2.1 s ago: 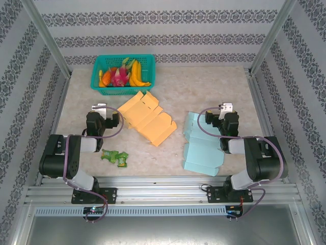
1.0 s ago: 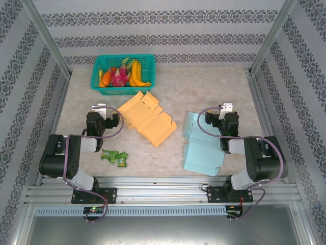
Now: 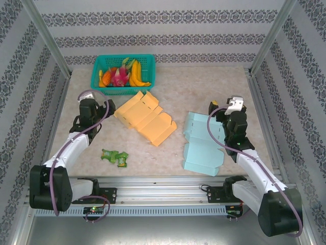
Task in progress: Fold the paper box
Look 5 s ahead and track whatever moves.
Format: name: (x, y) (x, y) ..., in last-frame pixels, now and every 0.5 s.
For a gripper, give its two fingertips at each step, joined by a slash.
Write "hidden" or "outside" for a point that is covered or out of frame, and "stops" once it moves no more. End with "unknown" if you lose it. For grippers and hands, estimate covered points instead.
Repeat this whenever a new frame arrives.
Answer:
orange paper box: (146, 118) (146, 118) (146, 118) (146, 118) (147, 118) (150, 117) (158, 113) (158, 112) (159, 113) (160, 113) (161, 115)
robot's left gripper: (94, 110)/(110, 103) (114, 120)/(128, 109) (118, 124)/(129, 117) (120, 123)/(129, 117) (121, 122)/(123, 121) (124, 115)/(125, 115) (134, 104)/(134, 104) (134, 103)/(134, 104) (135, 104)/(135, 104) stops
robot's right gripper: (215, 101)/(234, 104) (207, 100)/(226, 101) (208, 101)/(227, 101) (205, 101)/(224, 101) (200, 102)/(219, 100) (184, 99)/(201, 94) (167, 95)/(173, 78) (171, 93)/(172, 82) (172, 95)/(172, 87) (173, 97)/(173, 92) (174, 96)/(174, 93)

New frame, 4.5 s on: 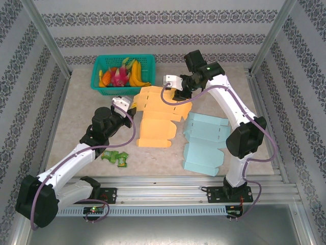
orange paper box: (160, 113) (161, 115) (162, 117) (163, 118) (164, 119) (164, 121) (164, 122) (165, 123) (165, 124) (165, 124) (165, 127)
robot's left gripper: (136, 104)/(136, 104) (137, 105)/(137, 105) (131, 102)/(138, 106) (137, 102)/(142, 102) (144, 104)/(147, 104) (140, 103)/(143, 102) (149, 101)/(152, 101) (149, 105)/(152, 105) (143, 119)/(145, 119) (148, 114)/(150, 114) (132, 117)/(136, 117)
robot's right gripper: (173, 97)/(173, 92) (174, 96)/(174, 93) (175, 97)/(175, 97) (177, 99)/(177, 99) (178, 105)/(178, 105) (177, 108)/(177, 108) (177, 105)/(177, 105) (176, 105)/(176, 105) (177, 105)/(177, 105) (176, 106)/(176, 106) (176, 108)/(176, 108)

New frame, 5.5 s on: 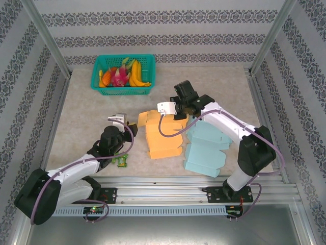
orange paper box: (164, 132) (165, 133) (166, 135) (166, 136) (167, 137) stops
robot's left gripper: (129, 122)/(135, 123) (133, 124)/(139, 126) (138, 127)/(144, 129) (139, 126)/(146, 129) (137, 126)/(146, 130) (132, 127)/(142, 131) (139, 131)/(148, 136) (142, 129)/(151, 134) (145, 129)/(154, 133) stops

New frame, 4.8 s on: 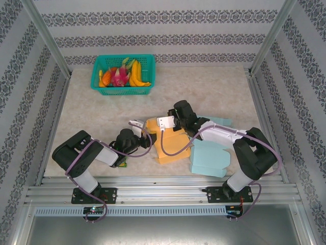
robot's left gripper: (147, 129)/(156, 133) (141, 127)/(151, 133) (131, 132)/(143, 136) (139, 129)/(149, 133) (142, 128)/(152, 132) (144, 127)/(153, 131) (146, 129)/(155, 132) (143, 132)/(152, 135) (145, 132)/(154, 136) (145, 132)/(154, 136) (148, 130)/(156, 134)

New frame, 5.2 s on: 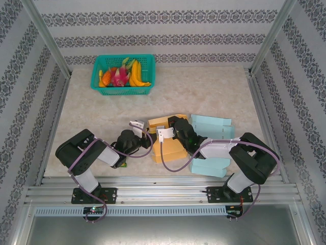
orange paper box: (168, 137) (168, 137) (168, 138) (167, 138) (164, 136) (163, 135) (165, 134) (165, 133) (165, 132) (163, 133) (162, 133)
robot's left gripper: (149, 129)/(156, 132) (148, 126)/(156, 129) (149, 127)/(155, 129) (146, 126)/(150, 127) (141, 123)/(145, 123) (141, 123)/(145, 122) (139, 124)/(148, 123) (145, 122)/(149, 121) (143, 121)/(150, 121) (141, 122)/(148, 123) (140, 123)/(147, 124)

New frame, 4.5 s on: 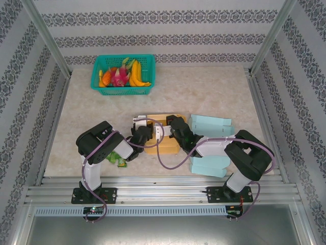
orange paper box: (163, 133) (162, 133) (161, 134) (159, 134) (158, 133) (158, 132) (156, 131) (155, 133) stops
robot's left gripper: (141, 123)/(148, 123) (140, 123)/(147, 124) (139, 122)/(147, 123) (139, 120)/(145, 120) (140, 120)/(142, 120) (140, 119)/(141, 119) stops
robot's right gripper: (168, 117)/(168, 117) (167, 117)/(167, 117) (166, 117)/(166, 117) (165, 117)/(165, 117) (163, 117)/(163, 117) (164, 120)/(163, 117) (166, 125)/(167, 117) (172, 125)/(179, 116) (163, 115)/(174, 111) (163, 117)/(172, 116) (159, 117)/(168, 118)

